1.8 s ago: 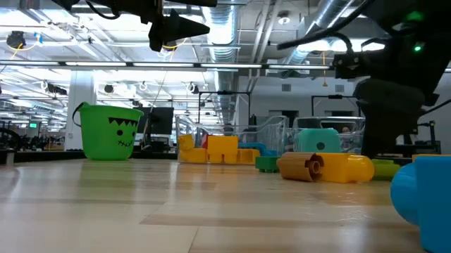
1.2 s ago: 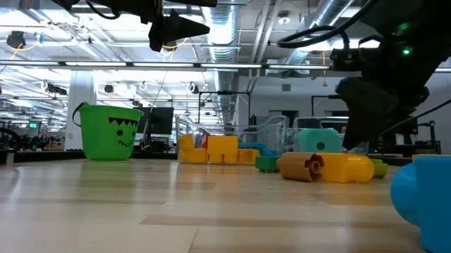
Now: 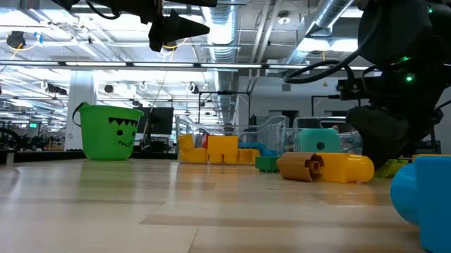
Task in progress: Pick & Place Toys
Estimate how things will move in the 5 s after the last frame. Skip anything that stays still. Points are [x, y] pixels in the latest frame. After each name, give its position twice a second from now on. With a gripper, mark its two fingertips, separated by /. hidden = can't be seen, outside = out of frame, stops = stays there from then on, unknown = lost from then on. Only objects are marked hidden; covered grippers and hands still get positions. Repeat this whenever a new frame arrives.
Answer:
lime green toy block: [389, 169] [391, 168] [368, 143] [336, 108] [329, 97] [323, 90] [317, 86] [311, 86] [306, 92] [300, 99] [283, 98]
brown cylindrical toy block: [300, 167] [300, 167] [295, 167] [285, 167] [271, 168] [272, 168] [283, 167] [290, 167] [294, 167] [298, 167] [299, 167]
robot's left gripper: [210, 29]/[216, 3] [210, 29]/[216, 3] [208, 36]/[214, 13] [219, 46]/[221, 13] [263, 81]/[270, 45] [299, 89]/[309, 48] [296, 95]/[308, 60] [298, 91]/[307, 62] [299, 86]/[304, 71] [294, 96]/[299, 85] [279, 97]/[285, 90]
robot's right gripper: [370, 177]/[385, 169] [377, 178]/[384, 173] [354, 163]/[357, 158] [317, 105]/[320, 100] [312, 98]/[314, 94] [311, 97]/[313, 93] [303, 91]/[305, 88] [294, 83]/[297, 79] [293, 83]/[296, 79] [292, 87]/[297, 82] [300, 98]/[305, 91]

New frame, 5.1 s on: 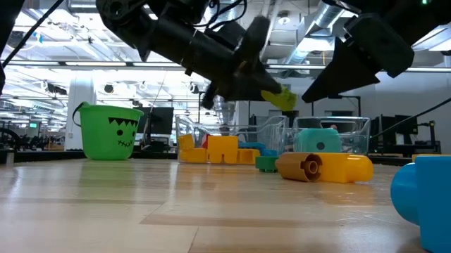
lime green toy block: [279, 98] [241, 101] [225, 105] [212, 108] [210, 109] [208, 139] [207, 148] stops
yellow toy block: [431, 167] [431, 167] [431, 167] [431, 167] [431, 167] [431, 167] [431, 167] [429, 167] [425, 167] [420, 167] [407, 167]
robot's left gripper: [273, 96]/[279, 90] [234, 96]/[242, 97] [219, 104]/[226, 105] [208, 105]/[215, 105] [205, 107]/[213, 108] [202, 107]/[216, 108] [205, 83]/[225, 82] [208, 58]/[227, 51] stops
robot's right gripper: [303, 101]/[308, 94] [306, 105]/[311, 97] [308, 106]/[312, 98] [309, 107]/[313, 99] [309, 107]/[313, 99] [309, 107]/[313, 99] [325, 129]/[332, 123] [379, 147]/[391, 142] [421, 140]/[433, 137] [450, 163]/outside [391, 180]/[395, 173]

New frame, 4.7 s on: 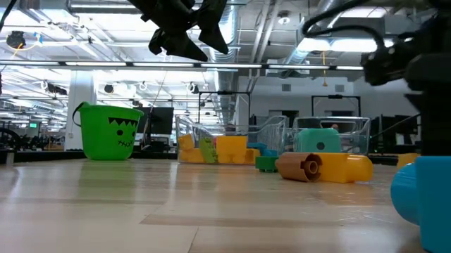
yellow toy block: [419, 167] [399, 167] [384, 167] [384, 167] [383, 167] [383, 167] [382, 167] [381, 166] [368, 149] [341, 106] [325, 84]
brown cylindrical toy block: [299, 167] [299, 167] [299, 167] [299, 167] [299, 167] [299, 167] [299, 167] [299, 167] [294, 167] [282, 167] [268, 168]
robot's left gripper: [208, 59]/[227, 51] [208, 59]/[227, 51] [208, 59]/[227, 52] [208, 59]/[227, 52] [208, 59]/[227, 52] [208, 59]/[227, 52] [208, 59]/[227, 52] [208, 59]/[227, 52] [212, 60]/[230, 52] [228, 63]/[241, 50] [264, 49]/[269, 19]
robot's right gripper: [433, 175]/[436, 169] [383, 180]/[382, 172] [423, 181]/[417, 167] [383, 149]/[394, 143] [378, 156]/[390, 150] [376, 157]/[385, 151] [398, 180]/[403, 170] [389, 180]/[393, 171] [382, 172]/[381, 167] [338, 117]/[337, 113] [328, 94]/[328, 90]

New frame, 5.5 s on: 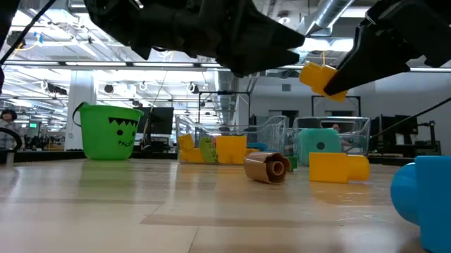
yellow toy block: [323, 82] [316, 74] [311, 63] [309, 59] [308, 62] [283, 93] [231, 96] [220, 116] [220, 116] [221, 117] [222, 124]
brown cylindrical toy block: [267, 168] [278, 167] [272, 168] stops
robot's left gripper: [297, 57]/[302, 40] [299, 54]/[303, 35] [300, 54]/[303, 36] [300, 49]/[302, 42] [300, 50]/[302, 42] [277, 81]/[282, 79] [226, 85]/[233, 87] [215, 108]/[223, 109] stops
robot's right gripper: [326, 92]/[326, 88] [318, 85]/[318, 82] [310, 68]/[311, 67] [310, 68]/[311, 67] [310, 69]/[312, 68] [323, 84]/[330, 80] [323, 84]/[330, 80] [323, 84]/[330, 80] [326, 89]/[332, 84] stops

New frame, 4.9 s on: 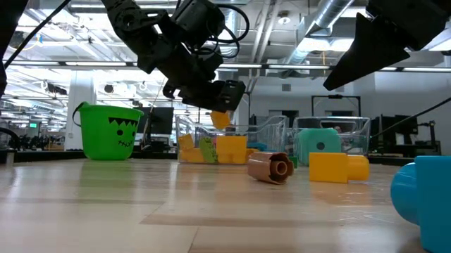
yellow toy block: [221, 117] [224, 143] [225, 150] stops
yellow two-stud toy block: [338, 168] [338, 168] [338, 168] [338, 168] [338, 168] [338, 168] [338, 168] [333, 166] [325, 165] [319, 161] [313, 161]
brown cylindrical toy block: [271, 168] [271, 168] [271, 168] [271, 168] [271, 168] [271, 168] [271, 168] [271, 168] [271, 168] [271, 168] [252, 168]
robot's left gripper: [215, 108]/[225, 110] [212, 104]/[229, 107] [224, 41]/[240, 33] [223, 34]/[237, 25] stops
robot's right gripper: [326, 89]/[332, 84] [327, 89]/[332, 85] [350, 109]/[350, 107] [371, 119]/[363, 117] [370, 146]/[361, 141] [364, 169]/[358, 162] [358, 171]/[353, 165] [356, 169]/[354, 166] [348, 163]/[347, 163] [351, 168]/[349, 166] [346, 165]/[343, 162]

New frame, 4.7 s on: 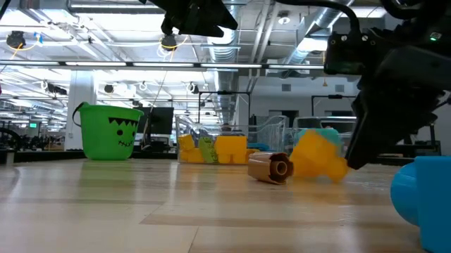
yellow two-stud toy block: [317, 157] [309, 165] [308, 167] [308, 167] [308, 167] [304, 167] [295, 164] [294, 163] [298, 152] [277, 155] [277, 155]
brown cylindrical toy block: [271, 168] [235, 167] [204, 167] [182, 166] [164, 166] [167, 166] [178, 166] [170, 166] [172, 166] stops
robot's right gripper: [351, 169]/[348, 166] [340, 161]/[336, 159] [331, 178]/[329, 172] [325, 176]/[320, 170] [319, 175]/[314, 169] [319, 174]/[315, 170] [317, 167]/[315, 166] [320, 167]/[317, 166] [324, 173]/[317, 170] [320, 168]/[317, 167] [301, 157]/[313, 167]

